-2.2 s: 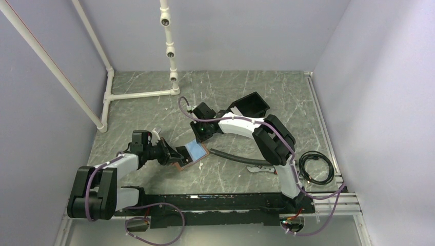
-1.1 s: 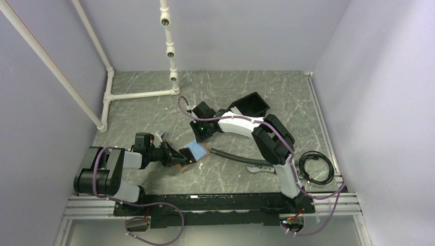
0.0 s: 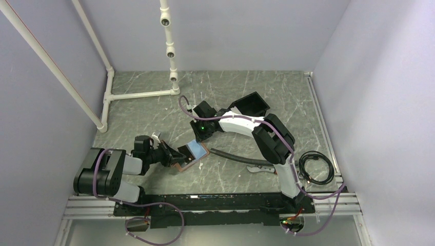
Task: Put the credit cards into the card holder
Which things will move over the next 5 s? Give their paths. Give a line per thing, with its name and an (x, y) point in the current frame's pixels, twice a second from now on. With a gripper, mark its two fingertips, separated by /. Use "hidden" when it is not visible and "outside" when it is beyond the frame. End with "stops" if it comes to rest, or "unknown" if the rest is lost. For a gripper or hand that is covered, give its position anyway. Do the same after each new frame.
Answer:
brown card holder with blue sleeves: (191, 156) (191, 154) (189, 155) (185, 157) (180, 161) (177, 163) (177, 162) (180, 161) stops
black credit card: (185, 154) (184, 154) (184, 153) (181, 156) (177, 160) (174, 162) (176, 161) (178, 159) stops
robot's left gripper: (185, 156)/(185, 156) (187, 153)/(187, 153) (188, 154)/(189, 152) (189, 152)/(193, 147) (179, 160)/(191, 149) (175, 161)/(190, 150) (182, 159)/(192, 150) (182, 157)/(192, 148) (182, 158)/(192, 148) (180, 160)/(192, 149) (174, 164)/(186, 154)
robot's right gripper: (198, 142)/(200, 141) (197, 142)/(200, 141) (195, 143)/(200, 141) (195, 145)/(199, 144) (196, 149)/(200, 148) (195, 150)/(199, 150) (193, 160)/(195, 160) (195, 156)/(197, 155) (188, 159)/(188, 159) stops

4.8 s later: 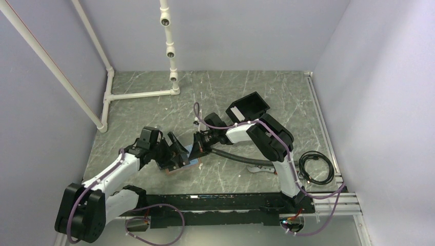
brown card holder with blue sleeves: (181, 159) (181, 159) (185, 157) (189, 155) (192, 153) stops
black credit card: (179, 159) (179, 157) (185, 155) (191, 153) (195, 150) (197, 149) stops
robot's left gripper: (175, 163)/(188, 152) (177, 160)/(185, 154) (180, 158)/(185, 154) (183, 155)/(187, 152) (188, 151)/(191, 148) (194, 146)/(197, 144) (191, 145)/(194, 143) (192, 154)/(192, 154) stops
robot's right gripper: (190, 159)/(190, 159) (190, 159)/(190, 159) (197, 153)/(199, 153) (201, 150)/(203, 150) (206, 144)/(210, 144) (206, 147)/(208, 147) (206, 145)/(210, 145) (202, 146)/(206, 146) stops

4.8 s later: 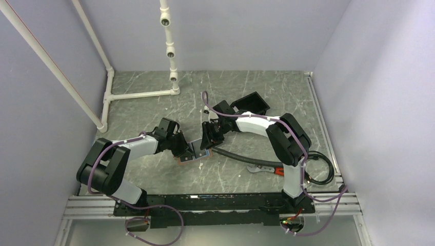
black credit card: (199, 149) (199, 149) (199, 148) (199, 148) (199, 147) (199, 147) (199, 147) (199, 147) (197, 146) (193, 150) (187, 153)
robot's left gripper: (194, 153)/(194, 153) (194, 153)/(194, 153) (194, 153)/(194, 153) (194, 153)/(194, 153) (194, 153)/(194, 153) (194, 153)/(194, 153) (194, 153)/(194, 153) (194, 154)/(194, 154) (194, 153)/(194, 153) (183, 151)/(187, 148) (171, 150)/(181, 143)
robot's right gripper: (201, 148)/(206, 148) (201, 149)/(205, 149) (201, 150)/(205, 150) (204, 153)/(208, 153) (204, 151)/(208, 151) (204, 153)/(208, 153) (204, 154)/(208, 154) (203, 154)/(207, 154) (197, 152)/(201, 152) (188, 147)/(192, 148) (210, 115)/(221, 115)

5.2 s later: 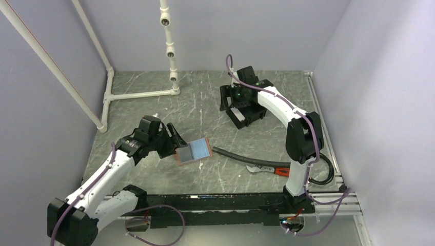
silver credit card: (237, 113) (239, 115) (236, 115) (234, 113) (236, 109) (231, 108) (207, 144) (207, 143) (206, 146) (198, 156) (200, 156)
black plastic bin: (248, 111) (249, 112) (247, 114) (245, 115) (242, 114) stops
robot's left gripper: (176, 151)/(187, 144) (181, 151)/(192, 144) (182, 150)/(193, 144) (182, 151)/(193, 145) (182, 151)/(192, 145) (175, 154)/(182, 149) (174, 158)/(182, 153) (173, 158)/(182, 153) (174, 161)/(181, 155) (177, 159)/(182, 156) (177, 159)/(181, 156)
robot's right gripper: (221, 110)/(236, 107) (232, 117)/(246, 116) (231, 117)/(240, 117) (234, 116)/(237, 116) (238, 112)/(238, 112) (232, 107)/(232, 107) (211, 145)/(211, 145) (208, 139)/(209, 139) (205, 143)/(206, 143) (202, 156)/(203, 156) (206, 155)/(206, 155)

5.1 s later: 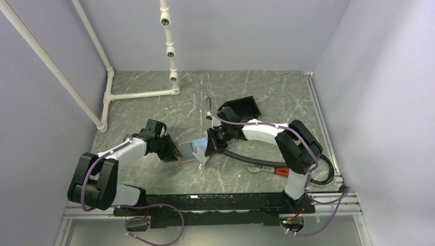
silver credit card: (200, 156) (200, 152) (202, 154) (198, 152) (193, 148) (192, 146) (191, 145) (188, 147) (186, 148) (185, 152) (184, 155)
robot's right gripper: (206, 155)/(206, 155) (205, 152)/(205, 152) (207, 154)/(207, 154) (204, 152)/(204, 152) (199, 148)/(200, 148) (198, 147)/(198, 147) (198, 146)/(198, 146) (193, 150)/(193, 150) (191, 151)/(193, 151) (187, 157)/(192, 154) (192, 149)/(200, 145)

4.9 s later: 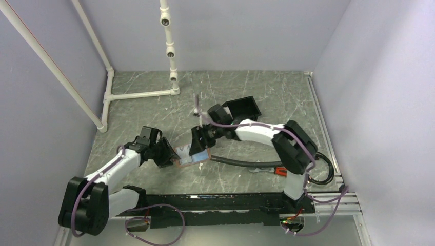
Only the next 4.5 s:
robot's right gripper: (190, 154)/(197, 150) (220, 112)/(235, 108) (222, 119)/(234, 119) (225, 113)/(230, 113) (226, 111)/(236, 112) (223, 114)/(231, 115) (226, 114)/(227, 114) (225, 112)/(233, 113) (222, 115)/(230, 116) (225, 116)/(226, 116)

